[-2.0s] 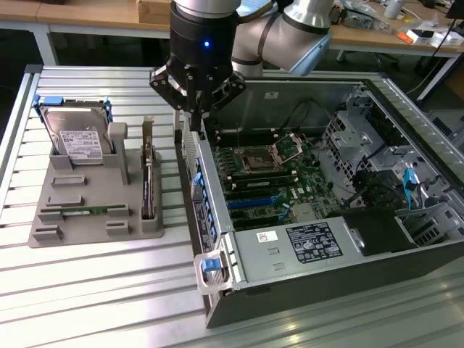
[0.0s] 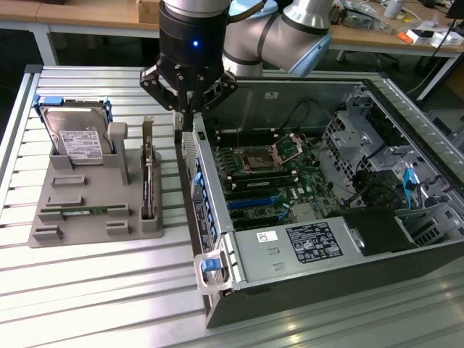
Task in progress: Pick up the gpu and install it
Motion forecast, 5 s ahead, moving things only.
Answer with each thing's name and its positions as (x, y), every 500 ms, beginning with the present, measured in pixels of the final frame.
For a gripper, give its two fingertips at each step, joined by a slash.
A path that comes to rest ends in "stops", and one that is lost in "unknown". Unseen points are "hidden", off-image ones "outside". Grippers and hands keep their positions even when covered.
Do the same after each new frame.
gripper: (189, 129)/(188, 129) (187, 129)/(186, 129) (184, 129)/(184, 129) (183, 130)/(182, 130) (182, 130)/(182, 130) (181, 130)/(180, 130) (179, 130)/(179, 130) (179, 130)/(178, 130) (177, 130)/(177, 130) stops

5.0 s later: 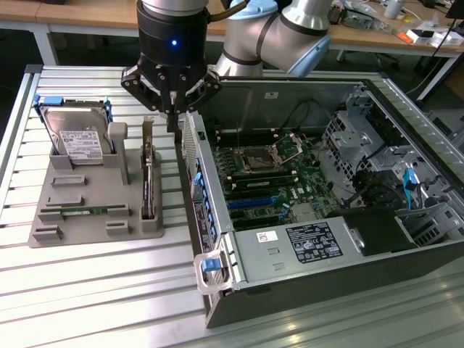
gripper: (174, 130)/(173, 130) (172, 130)/(172, 130) (172, 130)/(171, 130) (170, 130)/(170, 130) (169, 130)/(169, 130) (168, 130)/(168, 130) (168, 130)/(167, 130) (166, 130)/(166, 130) stops

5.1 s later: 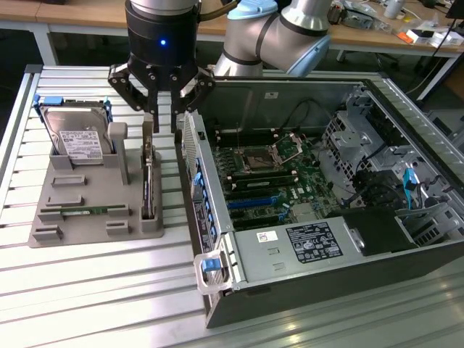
gripper: (171, 130)/(161, 130) (177, 130)/(155, 130) (177, 130)/(155, 130) (176, 131)/(154, 131) (176, 132)/(154, 132) (176, 133)/(154, 133) (176, 133)/(154, 133) (176, 134)/(154, 134) stops

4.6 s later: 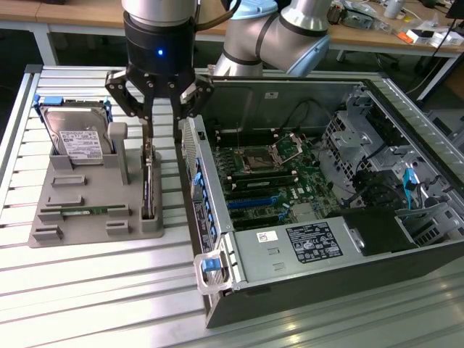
gripper: (175, 135)/(153, 136) (173, 137)/(151, 137) (172, 138)/(150, 138) (171, 139)/(150, 139) (171, 140)/(149, 140) (171, 140)/(149, 140) (170, 141)/(149, 141) stops

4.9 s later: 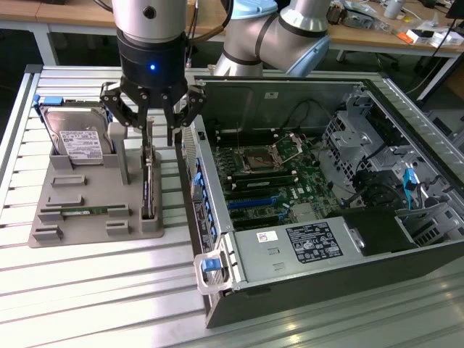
gripper: (169, 144)/(148, 144) (169, 144)/(148, 145) (169, 145)/(148, 146) (169, 146)/(147, 146) (169, 147)/(147, 147) (168, 147)/(147, 148) (168, 148)/(147, 149) (168, 149)/(147, 150) (168, 151)/(147, 151) (168, 153)/(147, 153) (167, 155)/(147, 156)

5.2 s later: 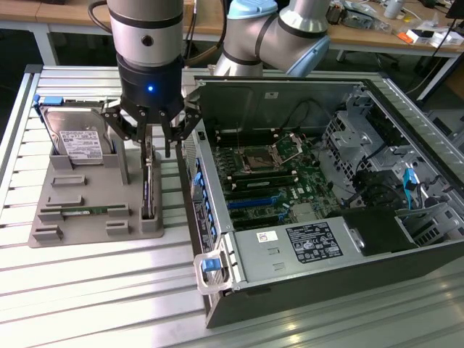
gripper: (167, 156)/(147, 156) (167, 156)/(147, 157) (167, 158)/(146, 158) (167, 159)/(146, 159) (166, 160)/(146, 161) (163, 164)/(142, 165) (155, 165)/(135, 166) (155, 168)/(135, 169) (156, 171)/(137, 172) stops

